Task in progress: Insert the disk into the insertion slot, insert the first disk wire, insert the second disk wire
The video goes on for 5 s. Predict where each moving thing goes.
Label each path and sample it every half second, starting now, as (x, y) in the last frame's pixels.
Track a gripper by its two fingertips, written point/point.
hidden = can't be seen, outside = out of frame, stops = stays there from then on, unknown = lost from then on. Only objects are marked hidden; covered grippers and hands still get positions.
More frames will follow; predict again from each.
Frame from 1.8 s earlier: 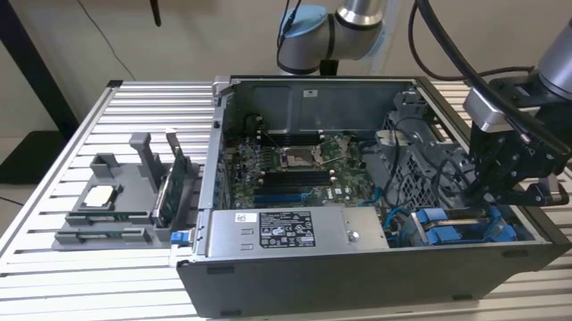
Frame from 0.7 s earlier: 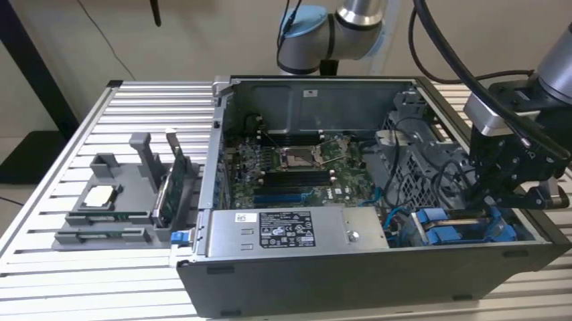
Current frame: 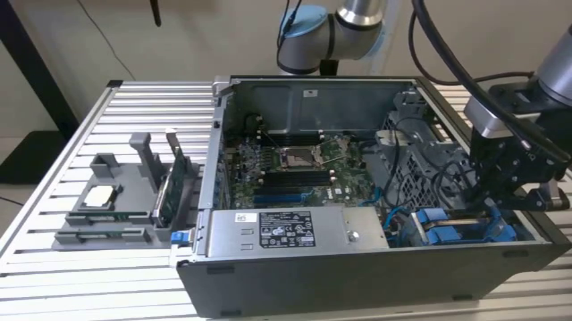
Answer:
gripper: (474, 202)/(478, 208) (474, 203)/(478, 209) (473, 203)/(477, 209) (473, 203)/(477, 209) (472, 205)/(476, 211) (472, 207)/(475, 213) (471, 207)/(475, 213) (470, 204)/(477, 215) (475, 198)/(481, 209) (479, 193)/(485, 204) (483, 188)/(489, 199)

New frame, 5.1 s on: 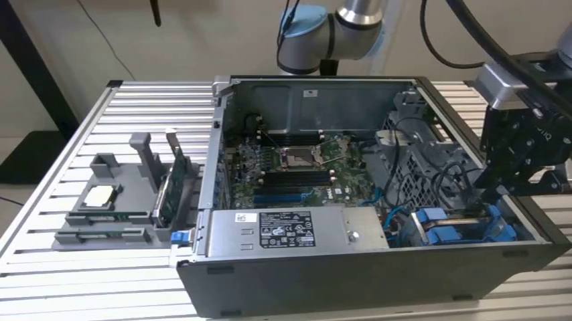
gripper: (483, 187)/(490, 198) (487, 182)/(494, 193) (491, 177)/(498, 188) (495, 172)/(502, 183) (494, 171)/(502, 182) (493, 169)/(500, 180) (498, 169)/(505, 180) (502, 170)/(509, 181) (503, 172)/(510, 182) (503, 173)/(510, 183) (498, 174)/(505, 185)

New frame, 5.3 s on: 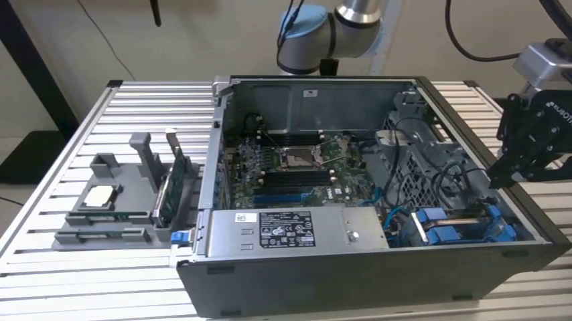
thin black disk cable: (459, 175) (459, 175) (459, 175) (459, 175) (459, 174) (457, 173) (456, 172) (454, 171) (452, 169) (446, 168) (440, 167)
gripper: (495, 175)/(502, 186) (494, 176)/(501, 186) (494, 176)/(501, 186) (495, 177)/(500, 185) (496, 179)/(499, 183) (496, 179)/(499, 183) (496, 179)/(499, 183) (496, 175)/(499, 179) (489, 174)/(491, 177) (479, 173)/(482, 177) (470, 174)/(472, 177)

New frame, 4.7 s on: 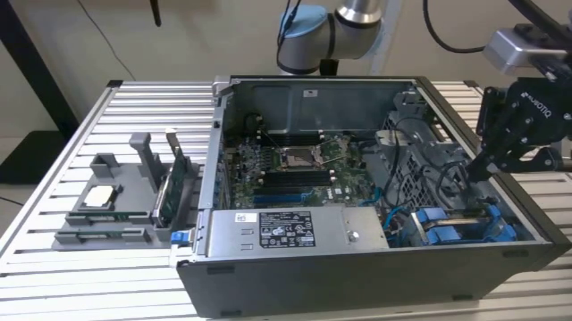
thin black disk cable: (443, 168) (437, 167) (432, 167) (429, 166) (426, 166) (427, 167) (428, 169) (429, 170) stops
gripper: (476, 173)/(478, 177) (466, 174)/(469, 177) (458, 174)/(460, 178) (451, 175)/(453, 178) (450, 175)/(452, 179) (451, 176)/(453, 179) (453, 179)/(455, 183) (457, 183)/(459, 187) (459, 187)/(461, 191) stops

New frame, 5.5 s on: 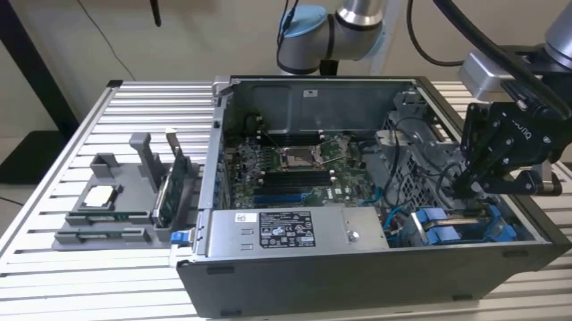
gripper: (461, 191)/(463, 195) (461, 191)/(463, 195) (460, 192)/(462, 196) (458, 197)/(460, 201) (460, 200)/(462, 204) (461, 201)/(463, 206) stops

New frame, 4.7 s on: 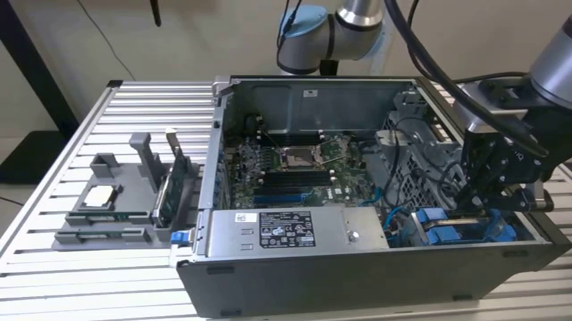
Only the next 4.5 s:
gripper: (464, 203)/(466, 207) (464, 203)/(466, 207) (463, 203)/(465, 207) (463, 204)/(465, 208) (462, 205)/(464, 209) (462, 205)/(464, 210) (463, 199)/(468, 208) (469, 189)/(475, 199) (474, 182)/(480, 192) (477, 178)/(483, 188)

